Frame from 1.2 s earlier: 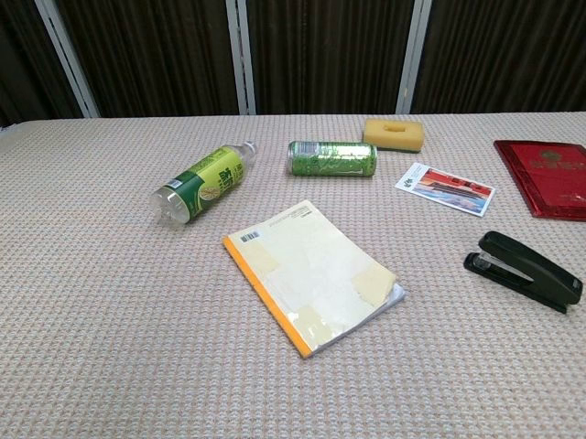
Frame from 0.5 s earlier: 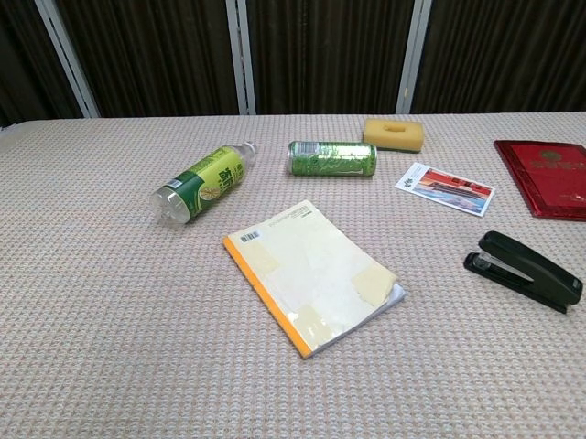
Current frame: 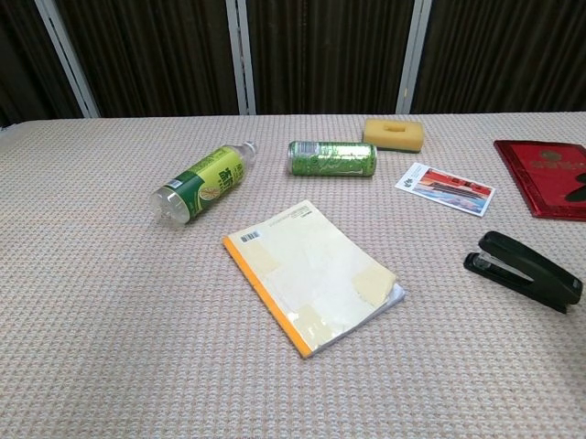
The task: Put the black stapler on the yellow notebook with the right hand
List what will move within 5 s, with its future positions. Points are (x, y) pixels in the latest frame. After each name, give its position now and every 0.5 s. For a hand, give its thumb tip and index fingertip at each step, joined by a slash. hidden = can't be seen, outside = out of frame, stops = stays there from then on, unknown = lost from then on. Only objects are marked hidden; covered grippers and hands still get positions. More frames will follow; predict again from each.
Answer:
black stapler: (525, 271) (525, 271) (525, 271) (525, 271) (525, 271) (524, 269) (524, 265) (519, 249) (489, 228) (413, 243) (348, 256)
right robot hand: (584, 311)/(564, 198) (548, 308)/(497, 205) (537, 288)/(494, 198) (507, 293)/(471, 215) (503, 288)/(470, 217) (522, 297)/(493, 238) (526, 289)/(520, 246) (522, 269)/(528, 234) (492, 249)/(501, 211) (416, 265)/(427, 226) (348, 276)/(360, 241)

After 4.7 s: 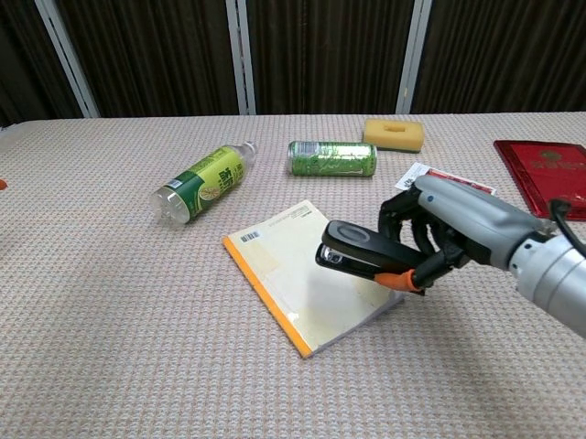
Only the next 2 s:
black stapler: (373, 256) (331, 255) (314, 255) stops
right robot hand: (375, 277)/(385, 240) (331, 275)/(342, 241) (313, 273)/(326, 242) (340, 276)/(329, 202) outside

